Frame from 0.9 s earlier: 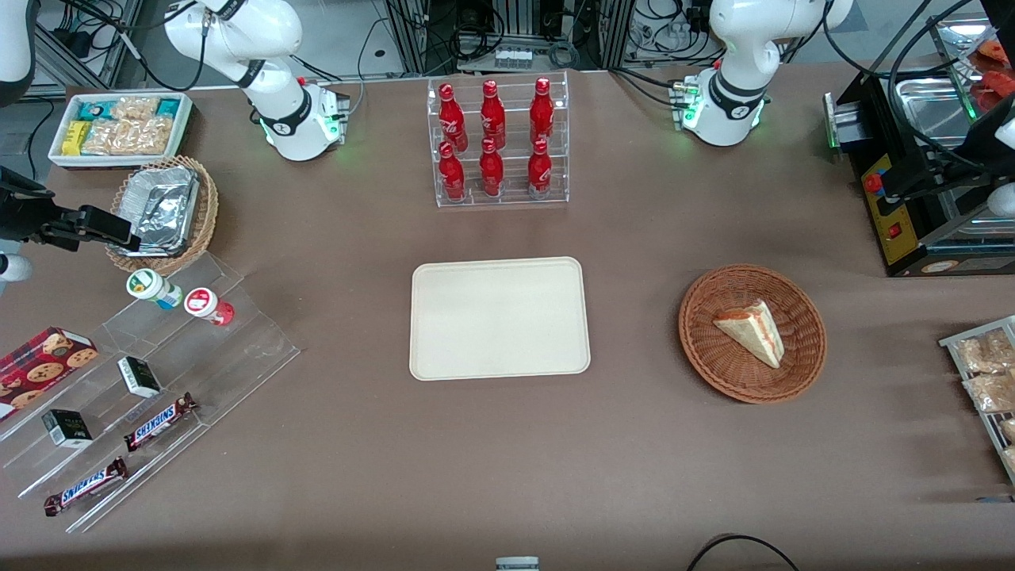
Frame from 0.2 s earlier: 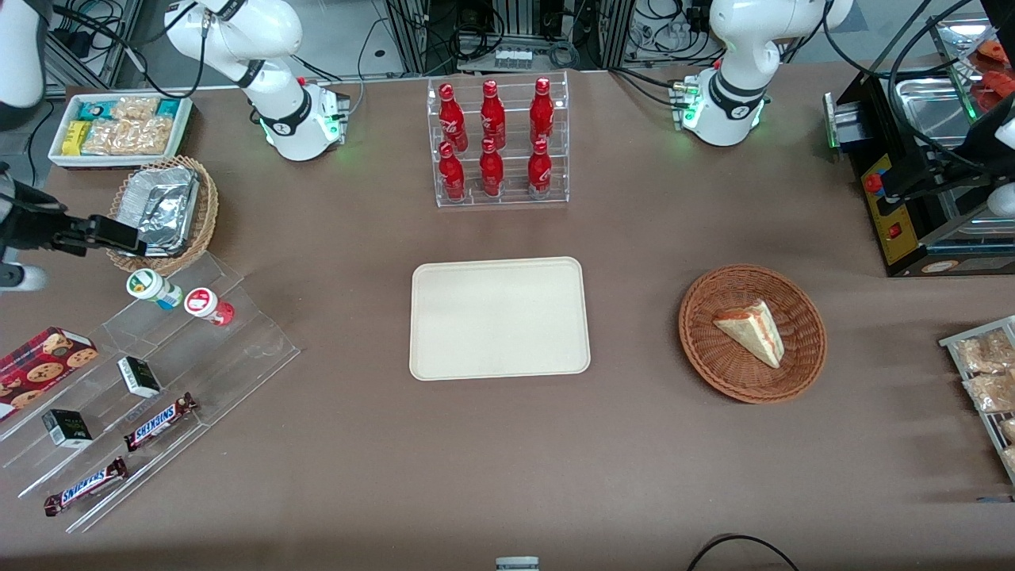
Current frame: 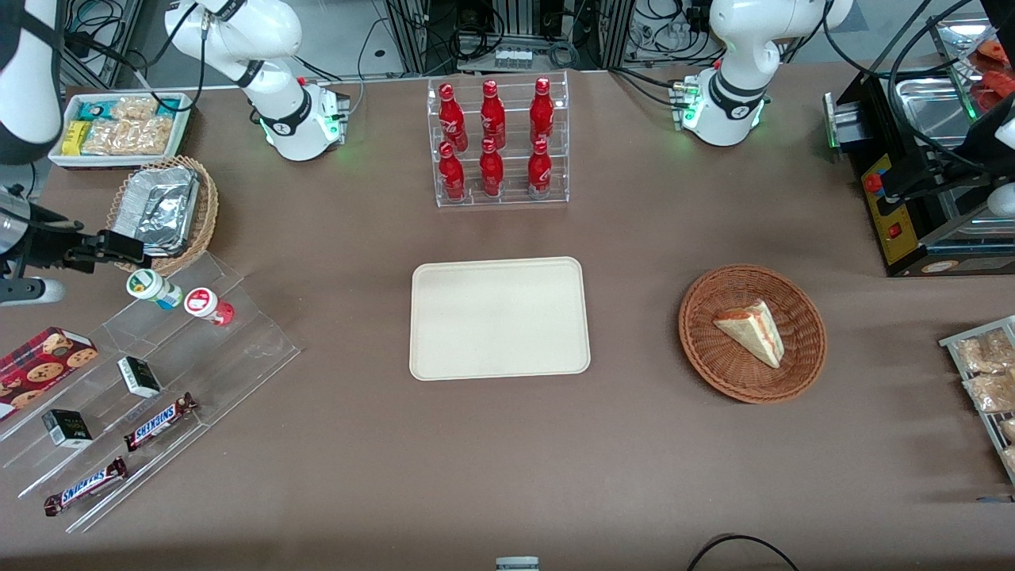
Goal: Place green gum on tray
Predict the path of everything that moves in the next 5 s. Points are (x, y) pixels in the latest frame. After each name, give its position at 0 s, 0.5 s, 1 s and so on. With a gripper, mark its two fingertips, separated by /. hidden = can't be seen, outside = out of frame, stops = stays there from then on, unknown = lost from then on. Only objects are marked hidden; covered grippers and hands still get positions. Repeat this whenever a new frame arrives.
green gum bottle: (154, 289) (154, 289) (154, 289) (154, 289) (153, 289) (152, 291) (151, 292) (213, 279) (282, 266) (351, 252) hidden
gripper: (96, 268)/(149, 264) (97, 285)/(147, 269) (106, 296)/(153, 272) (119, 299)/(164, 275) (120, 300)/(165, 277) (123, 299)/(167, 276) (132, 297)/(160, 282) (104, 283)/(134, 264) (189, 263)/(221, 244) (321, 248)/(354, 237) (431, 264)/(462, 260)

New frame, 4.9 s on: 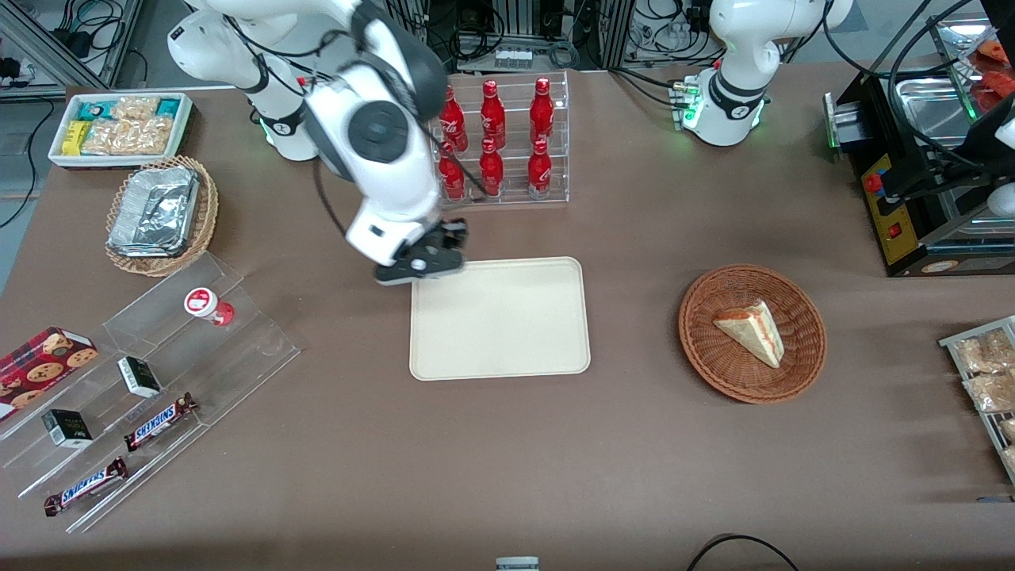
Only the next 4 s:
gripper: (419, 261)/(450, 256) (464, 287)/(492, 284) (482, 300)/(509, 298) (489, 299)/(514, 297) (474, 303)/(516, 300) (404, 286)/(453, 282) (261, 247)/(316, 247) (135, 244)/(187, 244) (112, 236)/(165, 239)

